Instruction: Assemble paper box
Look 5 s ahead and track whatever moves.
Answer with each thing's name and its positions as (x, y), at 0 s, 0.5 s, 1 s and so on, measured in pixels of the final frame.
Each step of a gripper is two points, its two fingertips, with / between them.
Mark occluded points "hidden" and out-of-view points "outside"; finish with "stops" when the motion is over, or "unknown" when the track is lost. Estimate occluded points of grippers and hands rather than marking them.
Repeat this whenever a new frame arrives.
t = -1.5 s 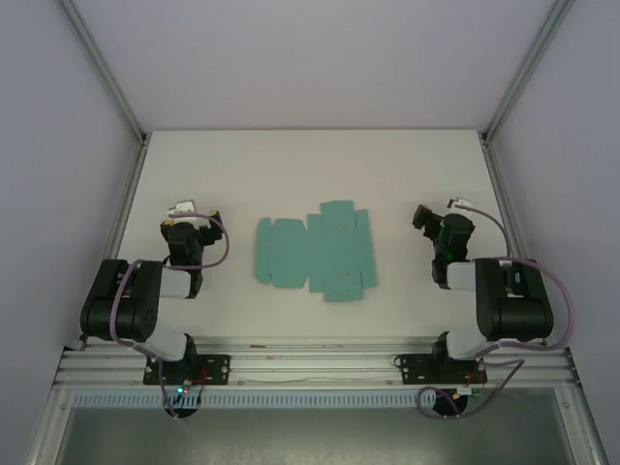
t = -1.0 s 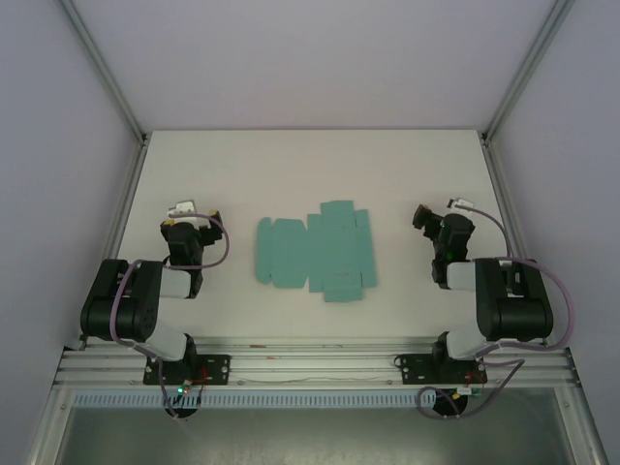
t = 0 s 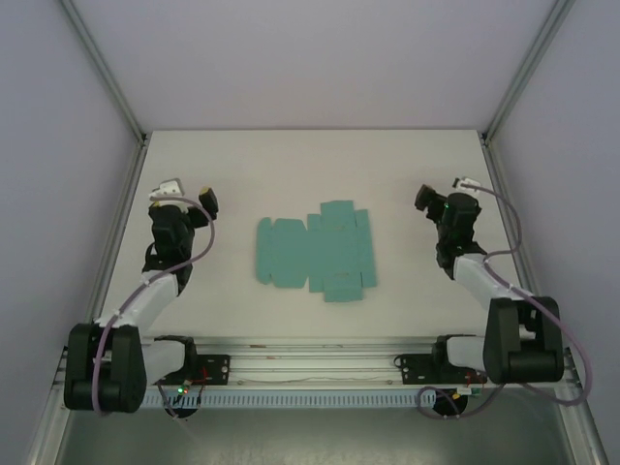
teal paper box: (318, 251) (318, 249) (318, 246) (318, 244) (316, 224) (314, 204) (313, 192) (314, 200) (315, 221) (316, 242) (315, 250)
left gripper: (157, 202)/(203, 190) (196, 216)/(227, 206) (236, 229)/(251, 222) (275, 242)/(274, 237) (271, 227)/(272, 222) (268, 212)/(269, 208) (265, 202)/(267, 198) (262, 206)/(264, 201) (254, 216)/(256, 209) (247, 227)/(248, 216) (260, 224)/(262, 215)
right gripper: (425, 188)/(470, 202) (404, 205)/(433, 213) (383, 222)/(397, 224) (361, 239)/(360, 234) (367, 226)/(365, 221) (372, 212)/(370, 208) (375, 205)/(373, 201) (374, 211)/(371, 207) (372, 225)/(369, 221) (370, 239)/(367, 235) (362, 238)/(360, 233)

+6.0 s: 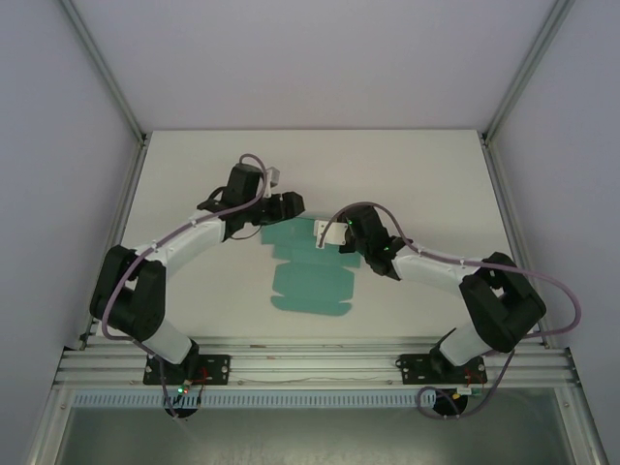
left gripper: (298, 212)/(300, 207) (300, 214)/(303, 210) (302, 216)/(306, 212) (294, 222)/(299, 211) (270, 245)/(271, 236) (267, 252)/(267, 245) (279, 251)/(279, 246) (284, 249)/(286, 244) (282, 248)/(284, 243) (276, 248)/(278, 241) (239, 226)/(244, 213)

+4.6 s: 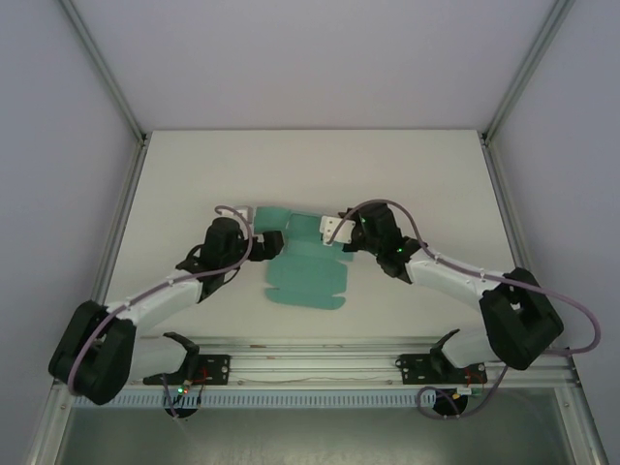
left gripper: (275, 248)/(277, 241) (231, 220)/(236, 206) (243, 204)/(248, 195) (261, 219)/(264, 212) (276, 234)/(278, 229) (279, 242)/(284, 240) (275, 232)/(291, 239) (281, 229)/(294, 238) (287, 225)/(293, 232) stops
right gripper: (342, 223)/(342, 217) (337, 225)/(337, 219) (332, 223)/(332, 217) stops

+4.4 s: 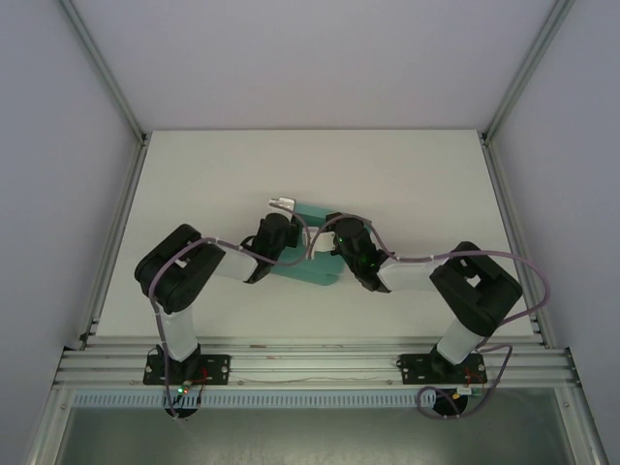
teal paper box: (310, 243) (309, 244) (309, 245) (309, 249) (311, 255) (313, 261) (313, 264) (312, 264) (311, 265) (307, 263) (301, 249)
left gripper: (293, 226)/(297, 229) (291, 226)/(296, 228) (289, 226)/(294, 228) (289, 227)/(294, 229) (292, 231)/(297, 233) (294, 235)/(299, 238) (295, 237)/(299, 240) (293, 238)/(298, 241) (289, 242)/(294, 245) (289, 237)/(294, 241) (274, 226)/(279, 230)
right gripper: (330, 222)/(330, 216) (329, 222)/(329, 216) (328, 223)/(328, 217) (329, 220)/(335, 215) (334, 213)/(354, 211) (339, 206)/(373, 207) (333, 211)/(370, 210) (319, 224)/(351, 219) (310, 231)/(339, 225) (310, 230)/(339, 224) (344, 228)/(374, 221)

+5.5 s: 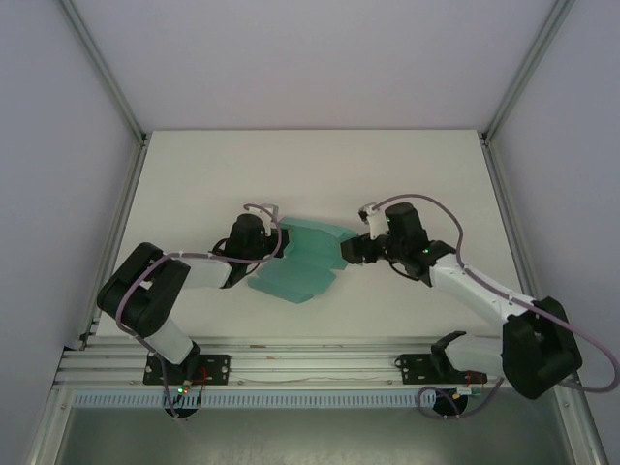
teal paper box: (302, 258) (305, 252) (306, 249) (307, 246) (309, 249) (311, 253) (308, 252) (307, 251) (307, 252) (309, 248) (310, 243)
left gripper: (283, 233)/(288, 237) (289, 229)/(294, 232) (290, 229)/(295, 232) (293, 228)/(297, 231) (295, 228)/(300, 231) (290, 228)/(295, 232) (288, 228)/(293, 232) stops
right gripper: (345, 251)/(369, 239) (349, 248)/(364, 232) (348, 246)/(362, 228) (348, 245)/(359, 224) (348, 245)/(355, 220) (347, 245)/(356, 221) (346, 247)/(364, 228) (346, 241)/(374, 231) (342, 231)/(374, 229) (333, 227)/(362, 226) (340, 225)/(370, 227)

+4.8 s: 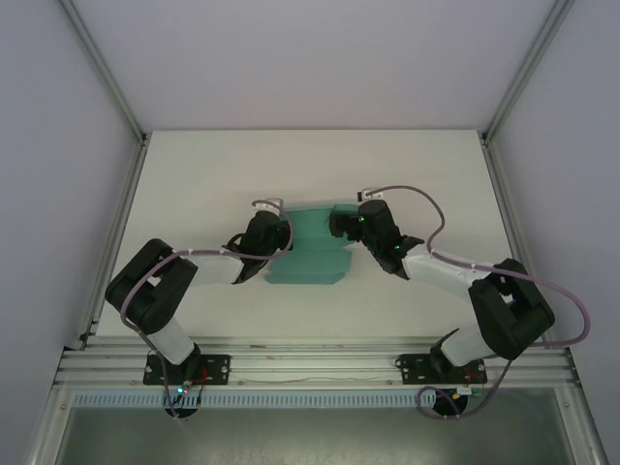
right gripper: (333, 221)/(362, 223) (350, 231)/(383, 234) (355, 257)/(383, 257) (344, 239)/(372, 238) (343, 238)/(372, 236) (341, 236)/(372, 234) (349, 235)/(369, 232) (363, 235)/(363, 231) (352, 238)/(349, 235) (331, 235)/(327, 232) (333, 230)/(343, 223)

